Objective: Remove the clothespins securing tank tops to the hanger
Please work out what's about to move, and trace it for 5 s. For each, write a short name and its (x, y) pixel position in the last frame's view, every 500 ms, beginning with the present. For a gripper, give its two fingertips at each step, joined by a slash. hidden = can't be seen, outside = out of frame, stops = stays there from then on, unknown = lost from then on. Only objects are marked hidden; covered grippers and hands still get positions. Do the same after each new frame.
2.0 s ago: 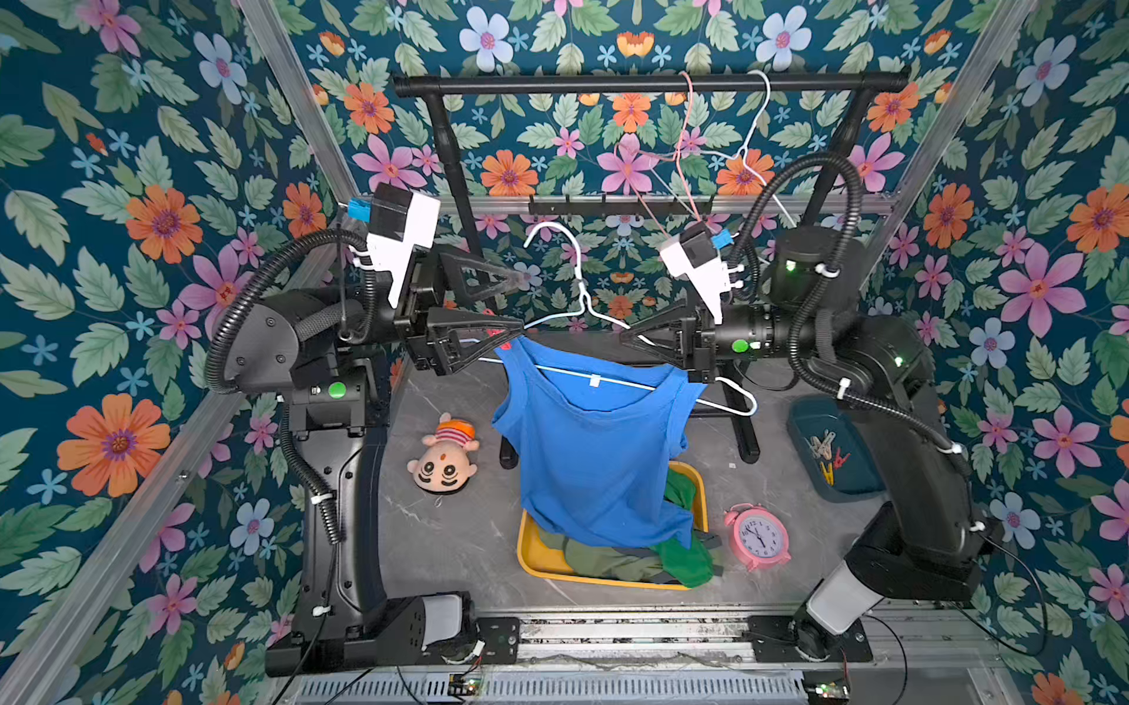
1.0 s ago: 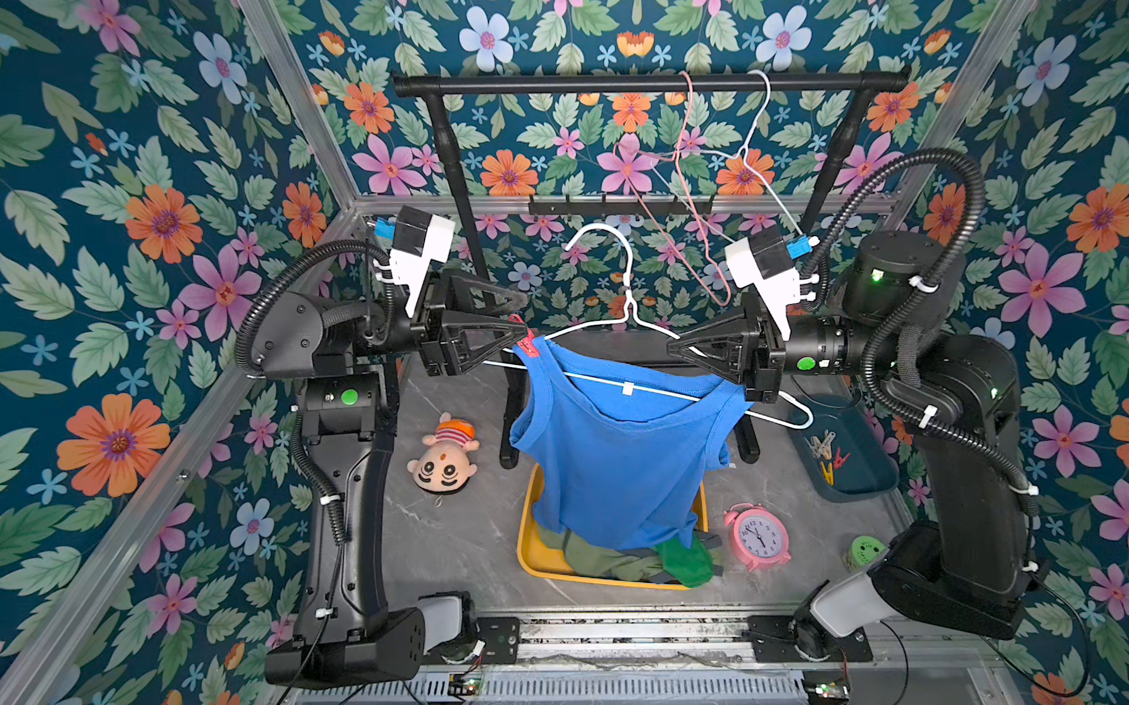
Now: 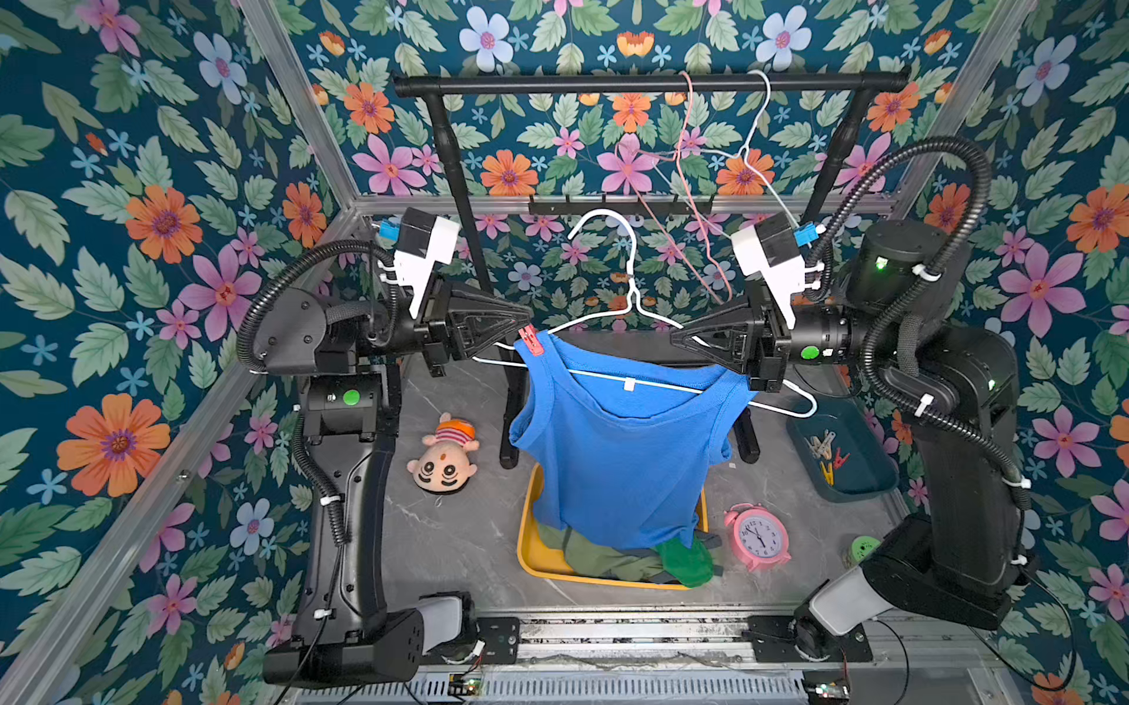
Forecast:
blue tank top: (624, 442) (623, 448) (626, 463) (626, 501) (627, 513) stops
pale blue-white wire hanger: (632, 340) (631, 340) (634, 370) (626, 448) (620, 488) (624, 497) stops
robot's left gripper: (525, 305)/(525, 308) (523, 304)/(523, 307) (510, 289)/(510, 292) (509, 286)/(509, 289) (510, 286)/(510, 289) (513, 291)/(513, 293) (516, 297)/(516, 299) (519, 300)/(519, 302) (522, 300)/(521, 302) (522, 296)/(521, 304) (520, 274)/(519, 325)
robot's right gripper: (672, 337)/(672, 336) (671, 329)/(671, 328) (667, 357)/(667, 356) (645, 434)/(645, 434) (627, 473)/(627, 473) (630, 450)/(641, 441) (614, 368)/(614, 349) (543, 340)/(540, 319) (524, 339)/(520, 319) (520, 339)/(518, 329) (526, 341)/(525, 334)

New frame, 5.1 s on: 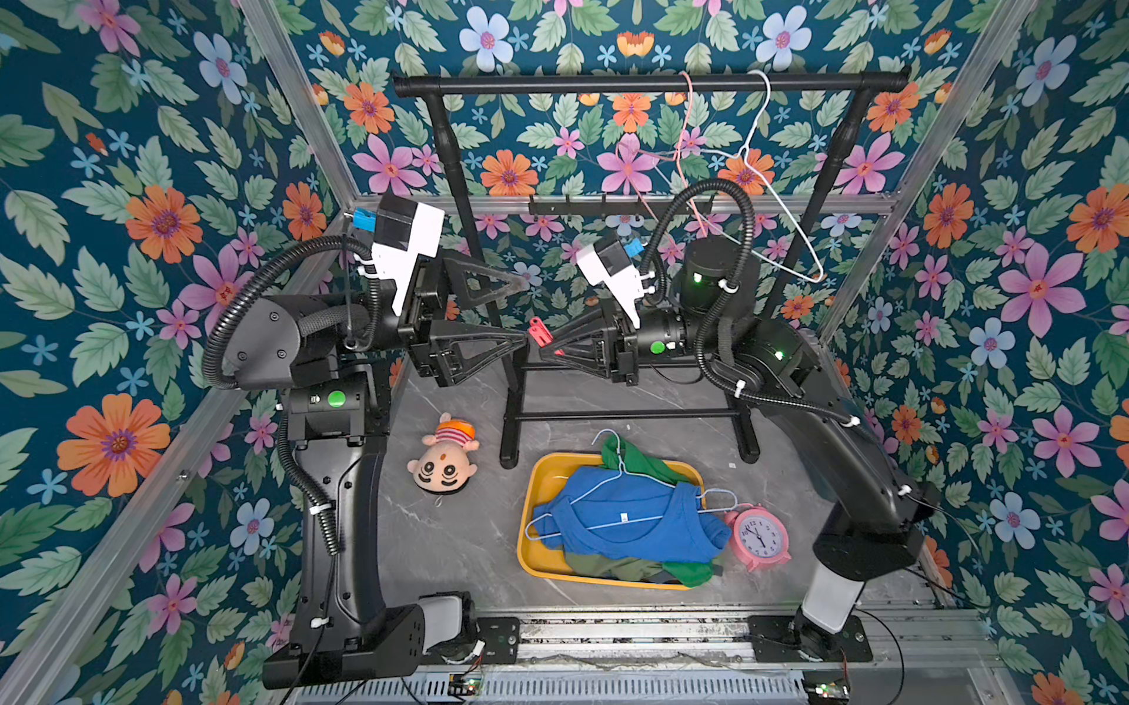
red clothespin: (543, 337) (707, 395) (772, 423) (832, 449) (824, 449) (824, 449) hidden hidden hidden hidden hidden
robot's left gripper: (519, 273)/(518, 327) (519, 276)/(518, 328) (520, 276)/(520, 325) (526, 283)/(524, 329) (528, 295)/(527, 339) stops
robot's right gripper: (539, 350)/(539, 342) (695, 398)/(698, 395) (792, 433)/(798, 437) (825, 441)/(830, 446) (822, 437)/(832, 446) (802, 388)/(814, 395) (651, 443)/(656, 440) (619, 460)/(625, 459) (613, 464)/(618, 463) (609, 467)/(611, 466) (601, 492)/(604, 489)

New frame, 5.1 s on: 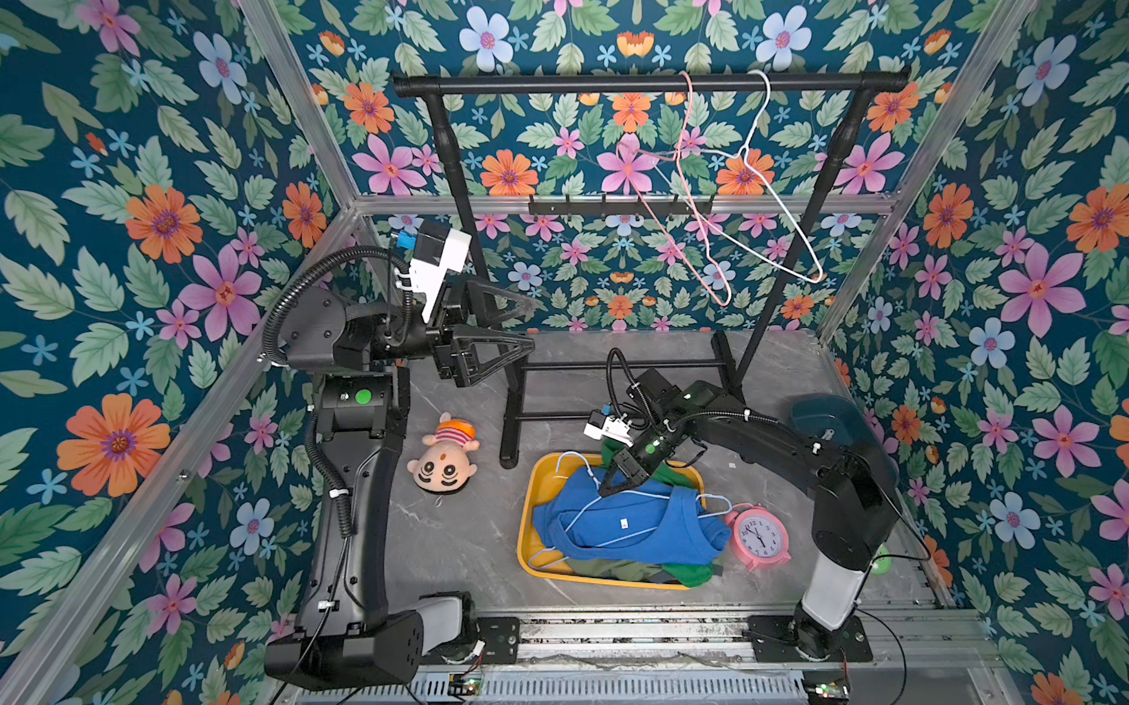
blue tank top: (628, 518) (628, 525) (621, 508) (613, 489) (606, 470) (604, 472) (602, 475) (600, 476) (598, 473) (600, 476) (604, 482)
pale blue-white wire hanger: (617, 520) (623, 520) (619, 480) (615, 438) (611, 396) (605, 401) (599, 410) (597, 417) (610, 423) (621, 426) (624, 426)
robot's left gripper: (530, 295)/(528, 335) (529, 295)/(527, 337) (521, 298)/(522, 335) (507, 301)/(528, 334) (501, 347)/(536, 377) (501, 358)/(538, 387) (498, 353)/(536, 379) (506, 360)/(523, 371) (507, 363)/(508, 363) (498, 355)/(499, 355) (511, 388)/(512, 389)
robot's right gripper: (600, 493)/(603, 490) (595, 496)/(595, 495) (607, 443)/(608, 442) (620, 394)/(620, 392) (598, 368)/(599, 367) (583, 370)/(584, 368) (578, 384)/(578, 382) (573, 396)/(574, 394) (599, 408)/(600, 406) (614, 418)/(615, 416) (603, 396)/(604, 394)

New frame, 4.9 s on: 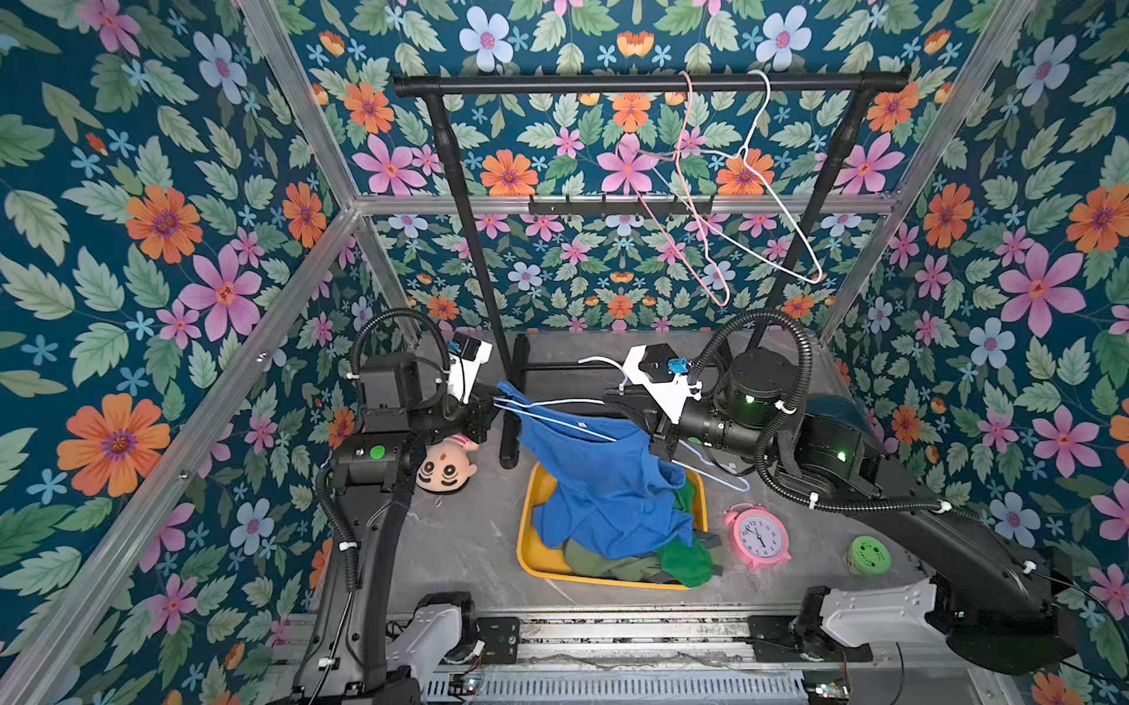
blue tank top: (603, 481) (607, 490) (619, 504) stops
pale blue-white wire hanger: (623, 425) (635, 435) (649, 434) (620, 425) (601, 424) (587, 428) (566, 438) (547, 439) (534, 435) (533, 427) (527, 436)
robot's left gripper: (511, 384)/(512, 385) (506, 406)/(520, 416) (482, 386)/(504, 407) (502, 380)/(521, 413) (525, 395)/(536, 430) (537, 420)/(537, 421) (527, 431)/(527, 432) (509, 431)/(510, 432) (496, 430)/(497, 431) (495, 418)/(495, 419) (494, 428)/(495, 429)
robot's right gripper: (605, 399)/(606, 397) (616, 401)/(617, 399) (629, 407)/(629, 405) (599, 399)/(599, 397) (574, 396)/(574, 394) (566, 400)/(566, 399) (569, 416)/(569, 408) (597, 421)/(599, 411) (629, 455)/(634, 447) (640, 492)/(640, 492) (675, 488)/(675, 488)

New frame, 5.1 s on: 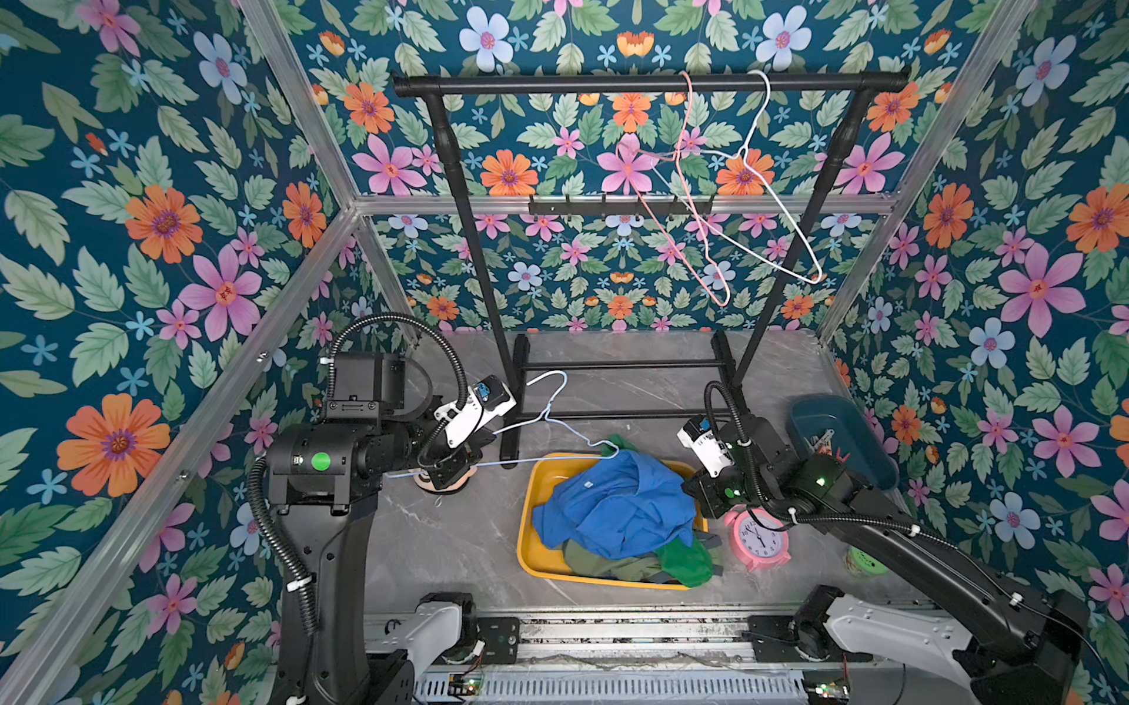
pale blue-white wire hanger: (526, 437) (539, 414) (564, 403) (576, 399) (580, 398) (583, 399) (586, 400) (612, 319) (601, 215) (595, 193) (592, 182)
robot's left gripper: (494, 429)/(494, 430) (503, 407)/(504, 409) (520, 397)/(520, 399) (526, 394)/(527, 395) (527, 394)/(527, 395) (526, 399)/(527, 400) (516, 374)/(529, 407) (483, 327)/(512, 369) (487, 322)/(516, 361) stops
robot's right gripper: (680, 489)/(680, 489) (671, 519)/(676, 514) (694, 430)/(701, 423) (699, 432)/(702, 426) (710, 441)/(710, 440) (704, 433)/(704, 431) (710, 433)/(710, 432) (732, 375)/(733, 374) (703, 296)/(704, 295) (666, 235)/(667, 235) (654, 233)/(654, 232)

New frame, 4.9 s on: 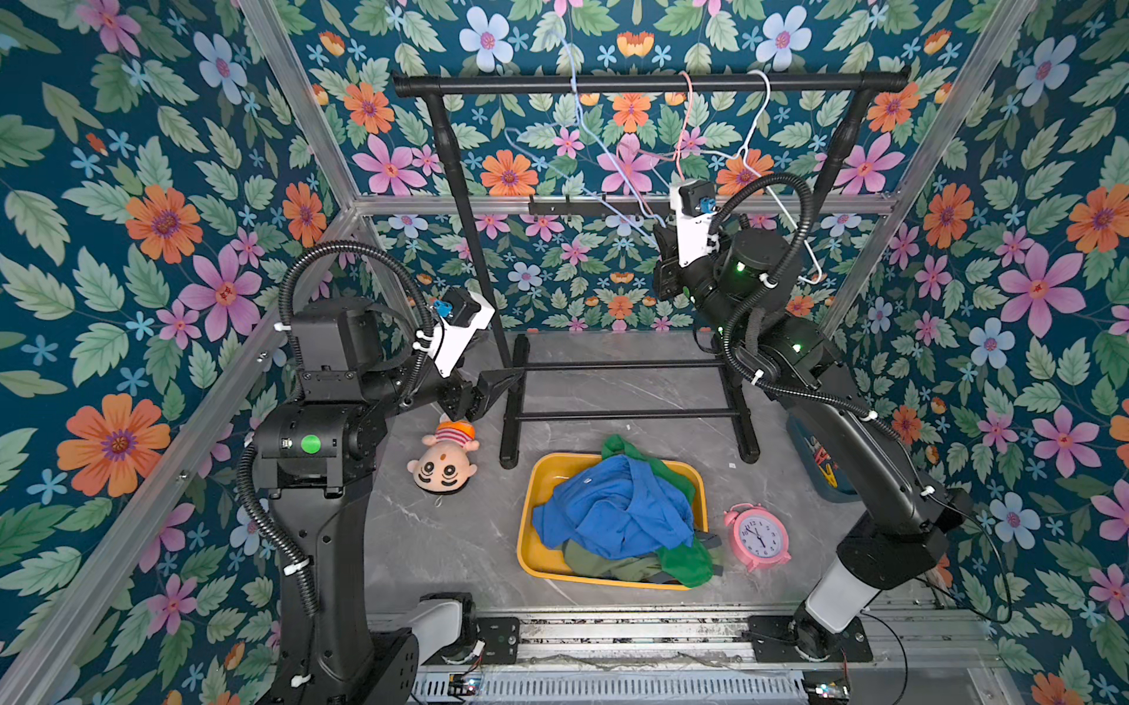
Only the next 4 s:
pale blue-white wire hanger: (591, 180) (599, 193) (603, 200) (599, 203) (592, 203) (585, 204) (578, 205) (573, 206) (568, 206)
robot's left gripper: (491, 327)/(520, 364) (489, 321)/(520, 355) (481, 310)/(515, 339) (440, 287)/(486, 300) (416, 343)/(464, 338) (441, 420)/(485, 415) (449, 430)/(492, 428) (444, 418)/(487, 415) (444, 418)/(487, 415)
robot's right gripper: (657, 226)/(658, 225) (663, 250)/(664, 250) (644, 271)/(679, 254) (680, 283)/(737, 251) (742, 367)/(789, 353) (749, 402)/(791, 404) (764, 437)/(806, 446) (756, 432)/(797, 438) (753, 430)/(794, 435)

